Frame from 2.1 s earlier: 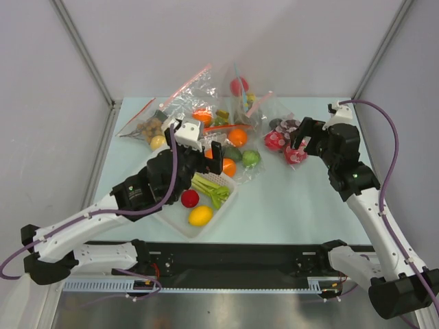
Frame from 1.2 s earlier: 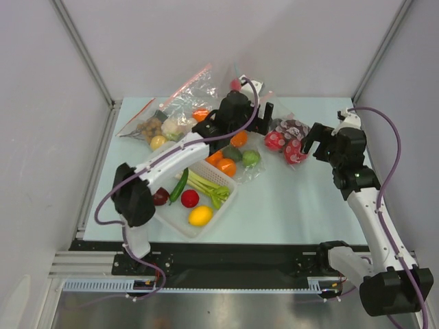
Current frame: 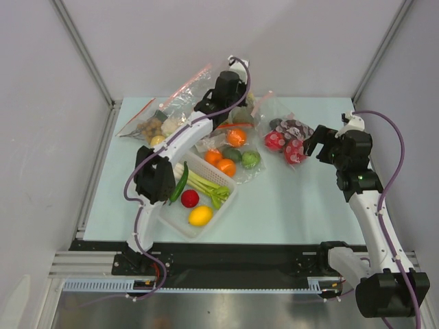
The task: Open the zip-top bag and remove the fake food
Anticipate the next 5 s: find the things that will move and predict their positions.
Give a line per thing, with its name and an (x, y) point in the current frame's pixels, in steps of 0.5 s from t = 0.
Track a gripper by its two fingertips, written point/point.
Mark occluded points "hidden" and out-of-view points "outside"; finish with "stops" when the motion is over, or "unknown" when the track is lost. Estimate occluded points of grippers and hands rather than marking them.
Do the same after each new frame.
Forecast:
blue-zip bag with melon, banana and red fruit: (241, 99) (250, 97) (268, 110) (268, 166) (270, 184) stops
robot's left gripper: (245, 93)/(245, 93) (259, 77)/(259, 77) (272, 77)/(272, 77) (277, 145)/(276, 145) (267, 170)/(267, 171) (262, 168)/(262, 169) (258, 162)/(259, 169) (248, 153)/(252, 168) (254, 151)/(256, 160) (254, 159)/(256, 168) (254, 167)/(254, 167)
robot's right gripper: (305, 142)/(328, 147) (305, 143)/(328, 148) (302, 142)/(325, 143) (297, 144)/(319, 134) (278, 153)/(290, 137) (271, 164)/(276, 149) (265, 161)/(265, 161) (267, 159)/(267, 159) (267, 159)/(267, 159) (265, 160)/(265, 160) (255, 160)/(257, 154)

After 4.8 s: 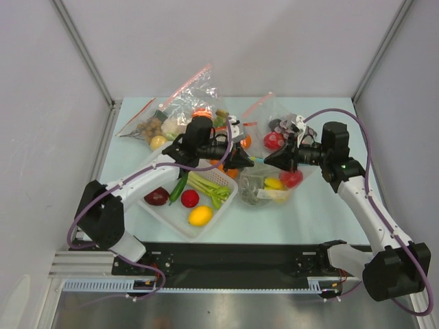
blue-zip bag with melon, banana and red fruit: (271, 182) (271, 186) (270, 186) (270, 183) (268, 176) (268, 174) (296, 165) (287, 168) (280, 169) (278, 172) (276, 171)
robot's left gripper: (254, 165)/(254, 165) (253, 168)/(253, 168) (252, 169)/(252, 169) (252, 166)/(252, 166) (248, 156)/(248, 156) (244, 159)/(244, 159) (238, 156)/(238, 156) (263, 142)/(268, 158) (280, 135)/(283, 156) (283, 161)/(283, 161) (276, 155)/(276, 155)
robot's right gripper: (264, 160)/(265, 160) (246, 159)/(248, 153) (248, 162)/(250, 156) (251, 159)/(251, 159) (271, 150)/(271, 150) (293, 145)/(293, 145) (330, 146)/(330, 146) (313, 143)/(313, 143) (301, 146)/(301, 146) stops

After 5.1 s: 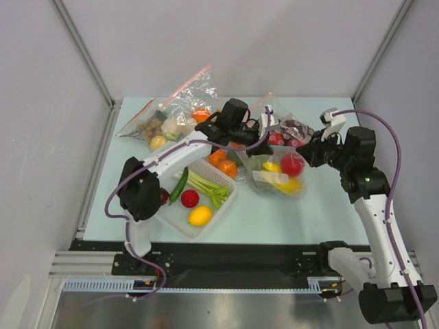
blue-zip bag with melon, banana and red fruit: (276, 171) (273, 166) (278, 171) (281, 180) (287, 182) (292, 181) (302, 191) (320, 195) (325, 195) (326, 195) (289, 195)
robot's left gripper: (272, 153)/(272, 153) (264, 151)/(264, 151) (285, 161)/(285, 161) (284, 167)/(287, 169) (287, 180)/(291, 183) (282, 179)/(289, 185) (273, 164)/(281, 169) (294, 178)/(306, 187) (304, 187)/(318, 195) (308, 197)/(308, 197) (266, 174)/(266, 174)
robot's right gripper: (300, 148)/(300, 148) (308, 143)/(321, 141) (287, 139)/(298, 138) (281, 157)/(291, 157) (286, 162)/(296, 162) (291, 163)/(291, 163) (295, 163)/(295, 163) (309, 158)/(315, 159) (313, 155)/(324, 158) (316, 155)/(328, 158) (310, 157)/(323, 161)

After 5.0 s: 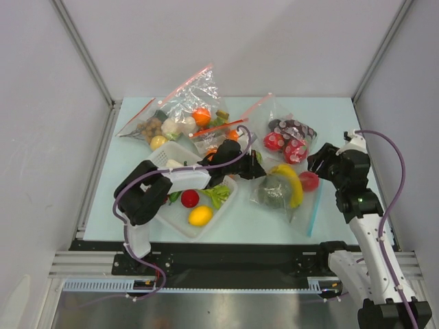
blue-zip bag with melon, banana and red fruit: (289, 195) (290, 196) (291, 197) (289, 197) (285, 195) (281, 192) stops
robot's left gripper: (266, 174)/(266, 174) (257, 166)/(269, 172) (312, 175)/(321, 196) (300, 191)/(304, 202) (294, 197)/(294, 197) (276, 157)/(276, 157) (288, 196)/(293, 210) (288, 206)/(294, 224) (287, 210)/(292, 227) (288, 211)/(291, 222) (287, 215)/(288, 220)
robot's right gripper: (310, 157)/(323, 161) (318, 162)/(334, 170) (322, 159)/(341, 169) (325, 157)/(344, 168) (327, 157)/(346, 168) (328, 156)/(347, 167) (325, 159)/(344, 170) stops

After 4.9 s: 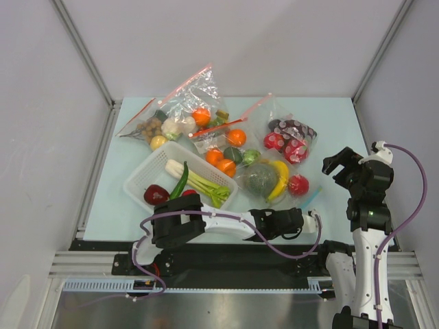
blue-zip bag with melon, banana and red fruit: (279, 191) (279, 191) (279, 184) (278, 189) (278, 189) (278, 189) (278, 189) (278, 189) (277, 185) (275, 179) (271, 176)
robot's left gripper: (287, 215)/(288, 221) (286, 218)/(286, 218) (281, 173)/(281, 173) (287, 183)/(288, 184) (286, 210)/(291, 224) (286, 209)/(290, 219) (285, 212)/(286, 215) (283, 212)/(283, 212) (284, 205)/(284, 205) (281, 190)/(281, 190) (270, 191)/(270, 191)
robot's right gripper: (326, 159)/(345, 170) (328, 158)/(347, 169) (321, 156)/(340, 165) (312, 168)/(328, 176) (315, 167)/(333, 176) (316, 167)/(333, 176) (316, 166)/(334, 176) (317, 166)/(335, 175) (318, 168)/(336, 177) (310, 177)/(324, 187) (301, 178)/(312, 188)

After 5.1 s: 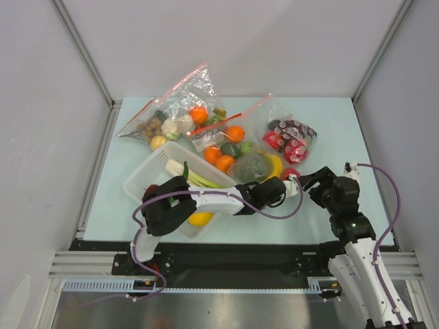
robot's left gripper: (268, 191)/(268, 191) (272, 189)/(272, 189) (276, 182)/(276, 182) (276, 192)/(279, 199) (277, 188)/(284, 207) (275, 186)/(280, 203) (274, 191)/(277, 204) (274, 191)/(278, 206) (275, 197)/(276, 200) (274, 196)/(274, 196) (274, 183)/(274, 183)
robot's right gripper: (299, 178)/(311, 189) (309, 180)/(321, 194) (303, 194)/(312, 205) (292, 199)/(302, 209) (301, 191)/(310, 204) (305, 191)/(313, 204) (304, 191)/(312, 204) (304, 191)/(312, 204) (304, 190)/(313, 204) (304, 190)/(313, 203) (296, 193)/(303, 205)

